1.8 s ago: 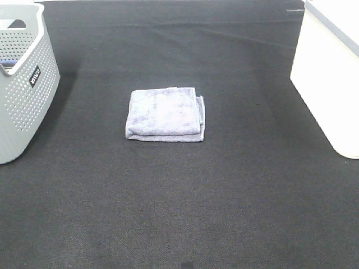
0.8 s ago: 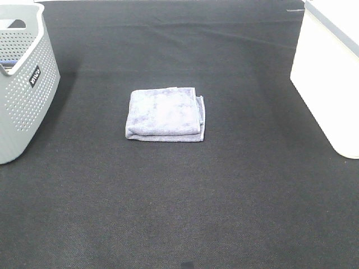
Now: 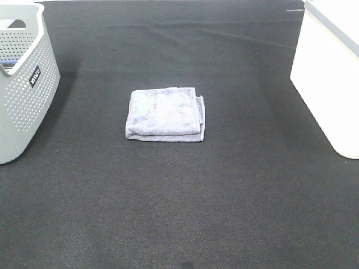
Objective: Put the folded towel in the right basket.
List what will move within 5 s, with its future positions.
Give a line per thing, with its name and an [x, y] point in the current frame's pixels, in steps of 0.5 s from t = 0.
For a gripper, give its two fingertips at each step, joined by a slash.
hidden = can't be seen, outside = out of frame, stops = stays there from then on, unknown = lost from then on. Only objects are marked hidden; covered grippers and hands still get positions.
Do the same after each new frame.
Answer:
black robot gripper: outside outside outside outside outside outside outside outside outside [208, 61]/[239, 68] [197, 88]/[225, 97]

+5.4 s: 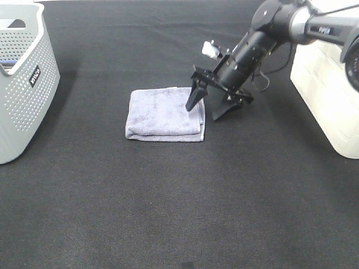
folded lavender towel: [165, 114] [165, 114] [165, 114] [175, 80] [185, 52] hidden hidden [353, 20] hidden hidden hidden
black robot gripper: [188, 110]/[214, 119] [180, 110]/[204, 119] [185, 115]/[192, 117] [186, 69]/[188, 70] [186, 30]/[187, 32] outside outside outside outside outside outside

